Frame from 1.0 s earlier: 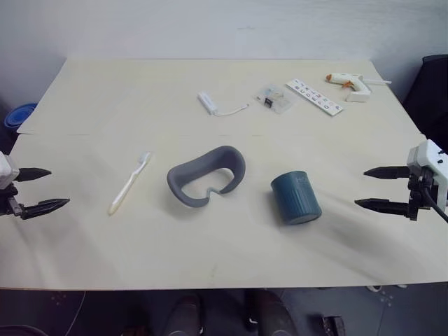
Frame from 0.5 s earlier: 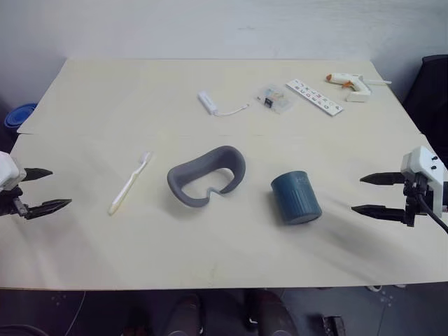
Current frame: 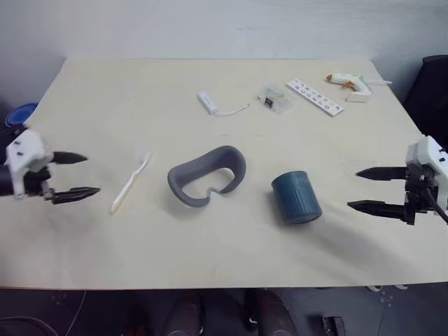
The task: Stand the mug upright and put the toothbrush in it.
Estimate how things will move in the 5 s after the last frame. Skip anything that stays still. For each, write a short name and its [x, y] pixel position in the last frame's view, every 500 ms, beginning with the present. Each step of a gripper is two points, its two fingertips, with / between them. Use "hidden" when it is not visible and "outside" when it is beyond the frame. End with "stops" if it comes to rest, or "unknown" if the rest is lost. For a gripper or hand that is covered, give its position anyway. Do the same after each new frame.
grey VR face cushion: [208, 175] [208, 175] [208, 175] [208, 173] [207, 168] [206, 162] [152, 158] [83, 157] [40, 157] stops
left gripper: [89, 158]/[101, 189] [140, 142]/[140, 178] [174, 138]/[162, 176] [187, 157]/[171, 188] [189, 170]/[179, 189] [192, 184]/[188, 189] [150, 178]/[146, 184] [94, 179]/[90, 184] [68, 179]/[64, 187] [119, 173]/[118, 193] [170, 167]/[171, 199]
right gripper: [356, 174]/[347, 204] [333, 175]/[327, 211] [320, 183]/[314, 222] [312, 182]/[306, 224] [306, 178]/[301, 220] [301, 174]/[295, 215] [285, 167]/[282, 209] [270, 166]/[270, 206] [267, 169]/[267, 204] [283, 179]/[283, 204] [300, 189]/[299, 204]

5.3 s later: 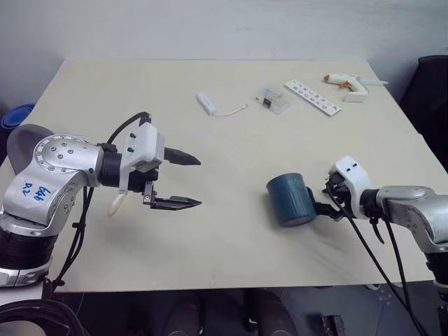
blue mug: [292, 200] [293, 201] [241, 164] [218, 157] [223, 169] [232, 175] stops
white toothbrush: [131, 183] [131, 183] [131, 183] [131, 183] [131, 183] [131, 183] [131, 183] [153, 150] [175, 117] [226, 111] [247, 130]
left gripper: [201, 164]/[202, 202] [199, 164]/[201, 202] [171, 154]/[181, 186] [157, 149]/[171, 178] [160, 150]/[173, 180] [141, 154]/[160, 180] [151, 179]/[149, 184] [168, 146]/[165, 151] [184, 112]/[181, 118] [230, 103]/[233, 108] [227, 114]/[236, 127]
right gripper: [309, 195]/[308, 204] [305, 190]/[305, 195] [257, 154]/[256, 159] [237, 145]/[236, 149] [258, 152]/[243, 166] [295, 178]/[278, 202] [296, 154]/[293, 195] [301, 158]/[295, 196] [307, 163]/[296, 196] [315, 161]/[299, 190] [321, 163]/[303, 190]

